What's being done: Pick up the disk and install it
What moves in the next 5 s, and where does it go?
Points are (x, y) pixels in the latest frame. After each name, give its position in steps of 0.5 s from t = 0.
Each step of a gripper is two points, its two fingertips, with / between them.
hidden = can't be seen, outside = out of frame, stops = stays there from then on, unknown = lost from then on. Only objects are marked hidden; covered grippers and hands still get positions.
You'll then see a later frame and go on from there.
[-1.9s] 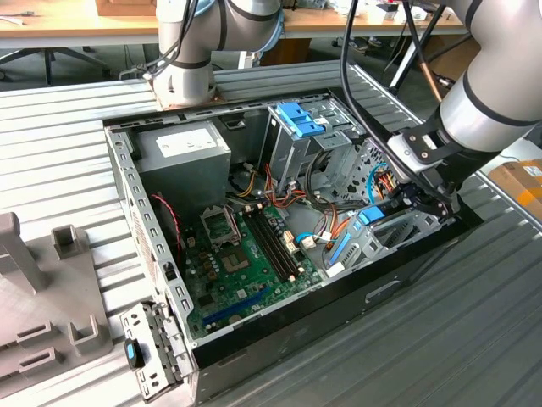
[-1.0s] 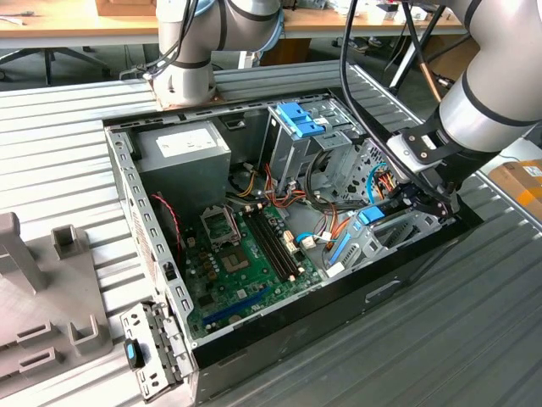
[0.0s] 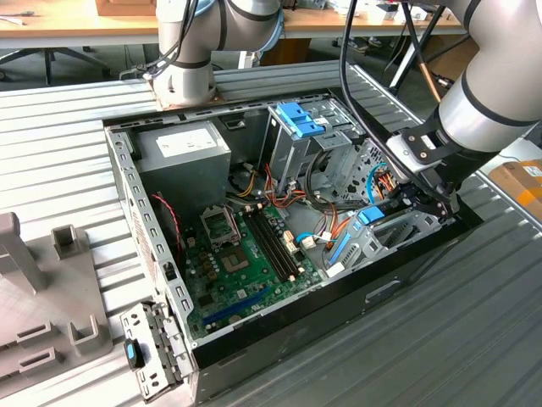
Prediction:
gripper: (396, 199)/(399, 203) (396, 199)/(399, 203) (392, 191)/(404, 211) (392, 187)/(407, 210) (400, 174)/(416, 198) (401, 173)/(417, 197) (398, 178)/(415, 201) (391, 176)/(408, 200) stops

